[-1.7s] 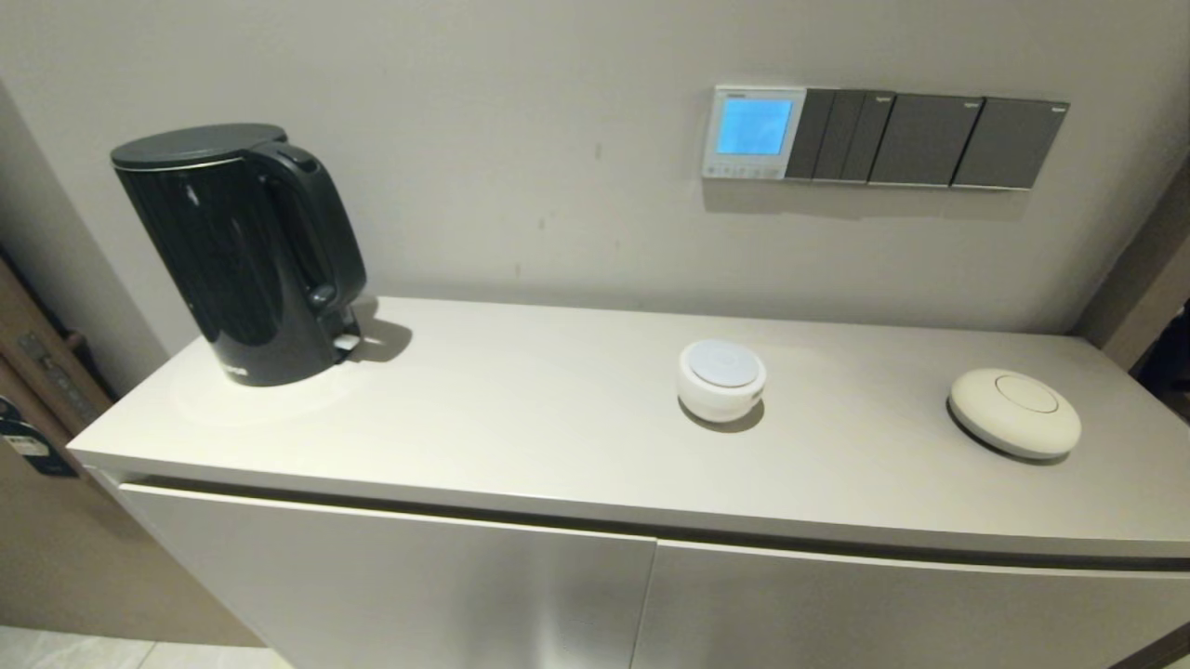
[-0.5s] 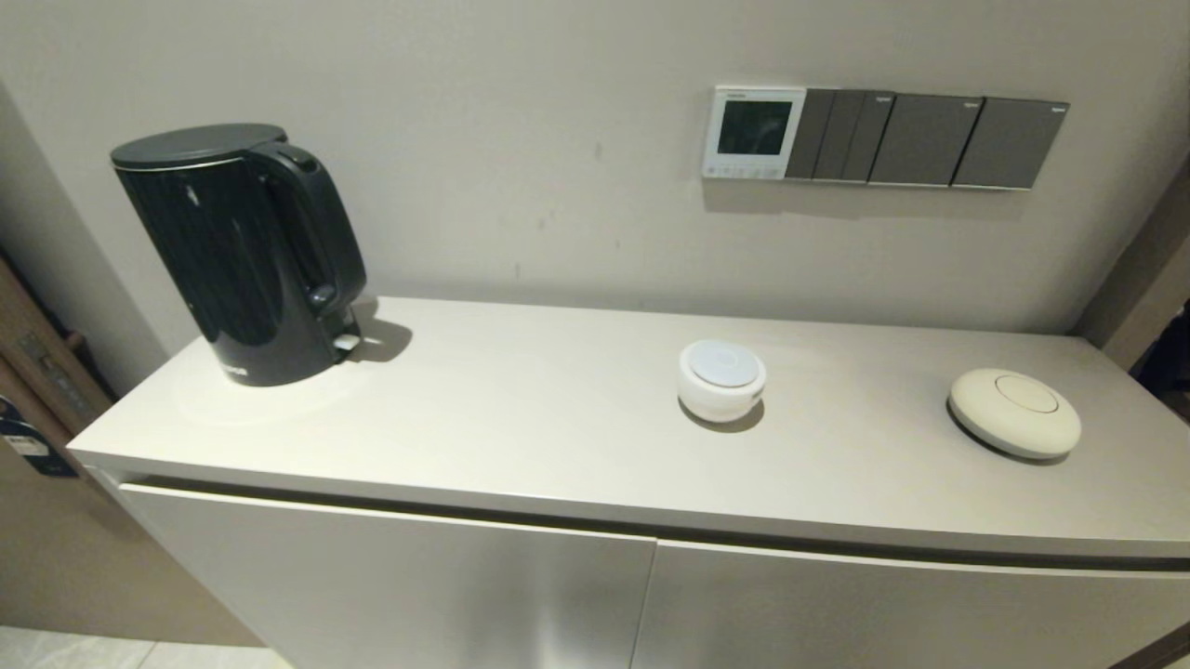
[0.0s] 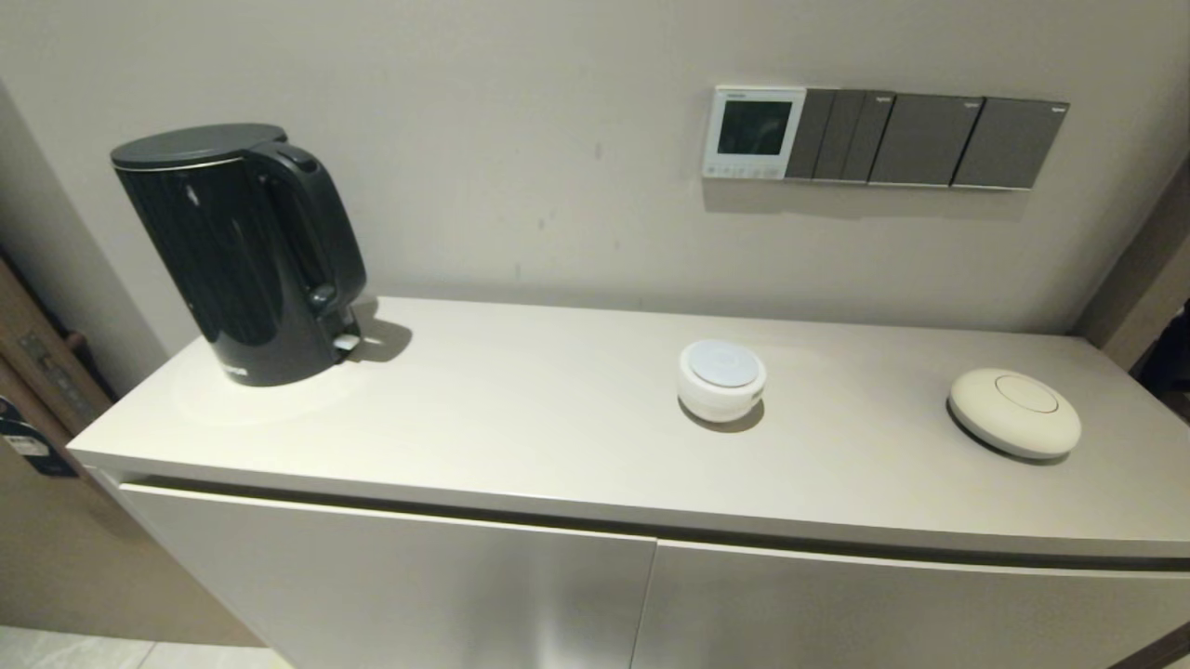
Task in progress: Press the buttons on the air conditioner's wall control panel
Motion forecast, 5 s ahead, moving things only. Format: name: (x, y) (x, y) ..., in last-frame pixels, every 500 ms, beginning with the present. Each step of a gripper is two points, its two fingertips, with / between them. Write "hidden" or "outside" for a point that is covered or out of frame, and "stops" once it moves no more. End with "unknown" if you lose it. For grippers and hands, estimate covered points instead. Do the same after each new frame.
robot's right gripper: outside outside outside outside (1035, 119)/(1039, 120) (842, 115)/(846, 115) (789, 146)/(792, 147) (776, 166)/(779, 166) (770, 172)/(773, 172) (766, 173)/(769, 173) (747, 171)/(751, 171)

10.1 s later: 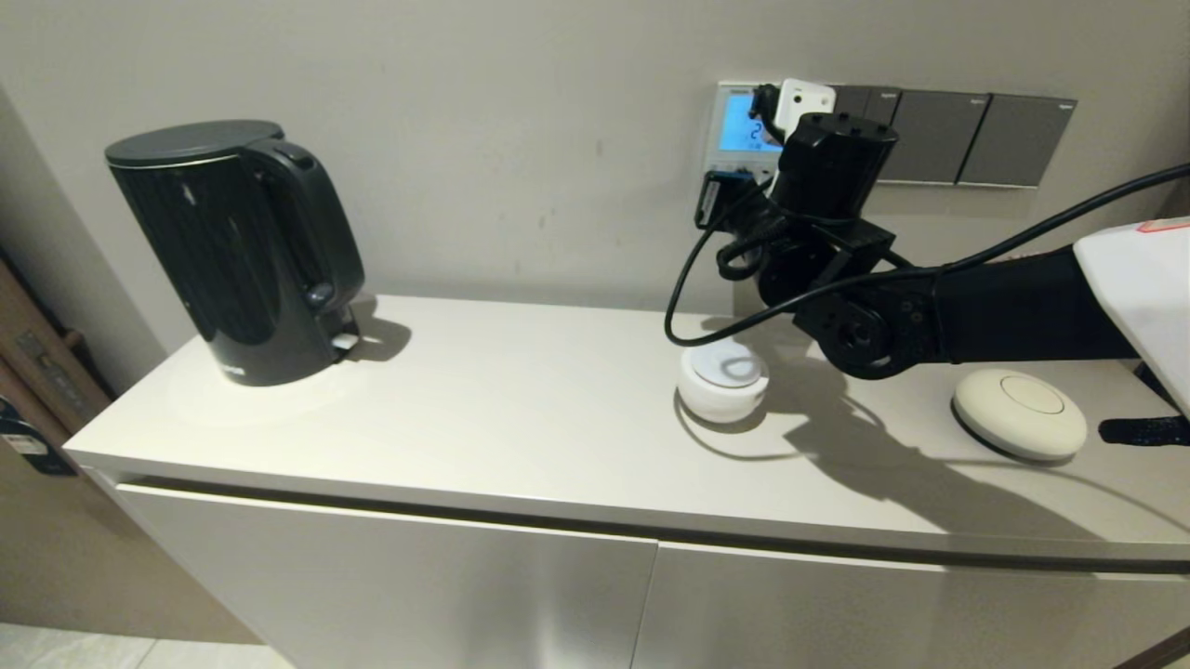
robot's right gripper: (743, 168)/(746, 168) (744, 169)/(747, 169) (760, 146)/(763, 146) (867, 124)/(871, 124) (1106, 250)/(1111, 251) outside outside outside stops

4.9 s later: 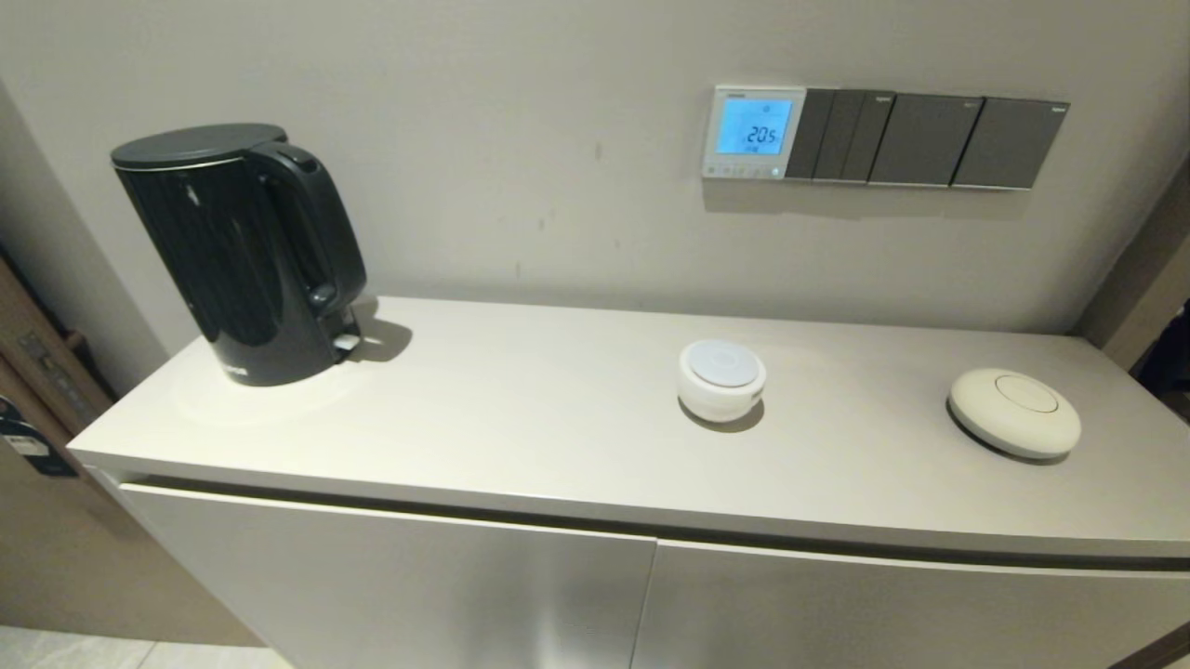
robot's right gripper: outside outside outside (965, 426)/(966, 424) outside outside (1004, 96)/(1008, 97) (868, 102)/(871, 103) (810, 131)/(814, 132) (790, 158)/(793, 159) (781, 169)/(784, 170)

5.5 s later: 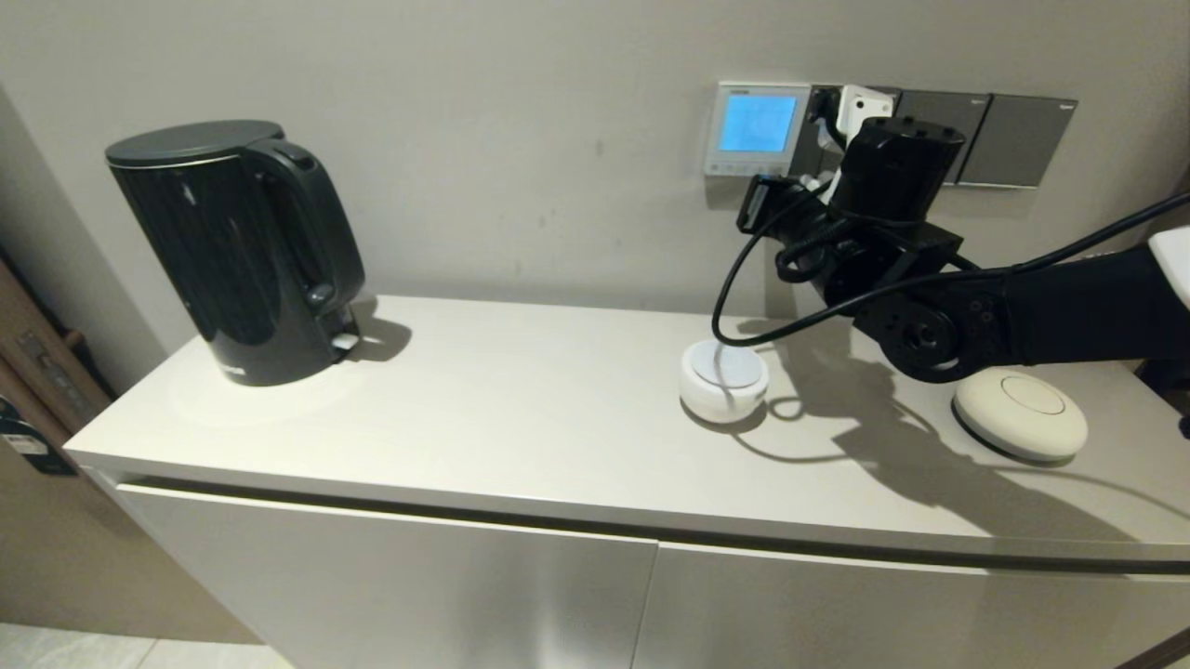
robot's right gripper: (774, 174)/(777, 174) (770, 179)/(773, 179) (776, 144)/(779, 144) (857, 130)/(860, 131) (926, 201)/(929, 201) (983, 278)/(987, 278) (1012, 455)/(1016, 454) (1058, 586)/(1062, 586) outside outside outside

